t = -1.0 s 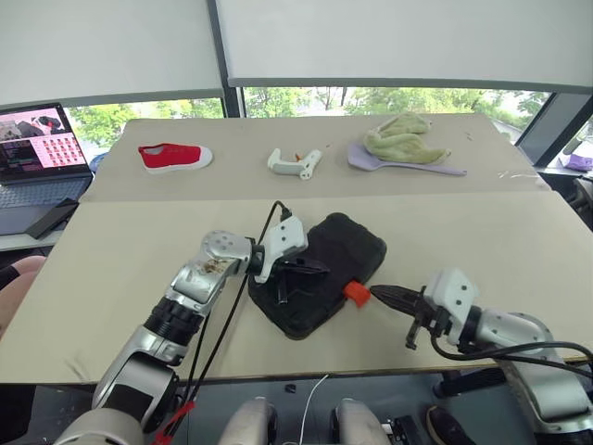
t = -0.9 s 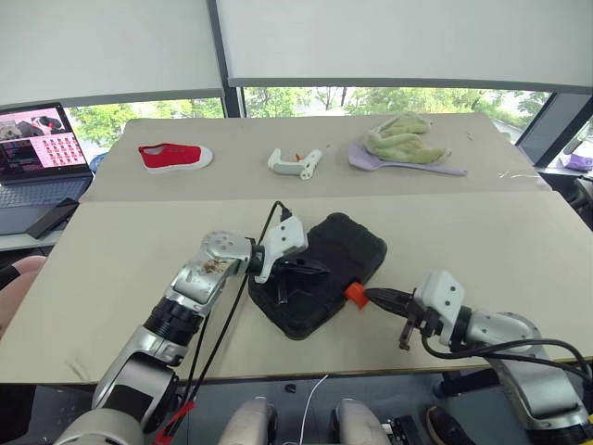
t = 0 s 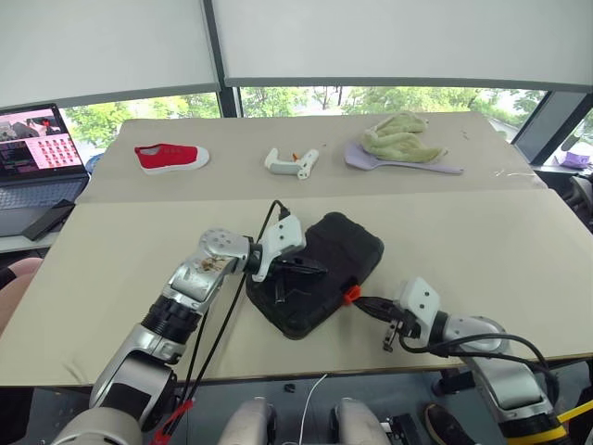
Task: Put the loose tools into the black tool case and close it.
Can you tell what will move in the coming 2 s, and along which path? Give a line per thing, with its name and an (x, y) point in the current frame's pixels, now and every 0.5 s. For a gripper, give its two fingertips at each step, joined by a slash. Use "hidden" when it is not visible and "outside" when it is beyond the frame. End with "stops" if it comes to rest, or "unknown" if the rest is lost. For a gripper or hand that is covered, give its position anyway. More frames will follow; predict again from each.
right gripper: (353, 302)/(354, 299) (348, 296)/(349, 293) (340, 294)/(341, 291) (344, 301)/(345, 299) (343, 300)/(344, 299)

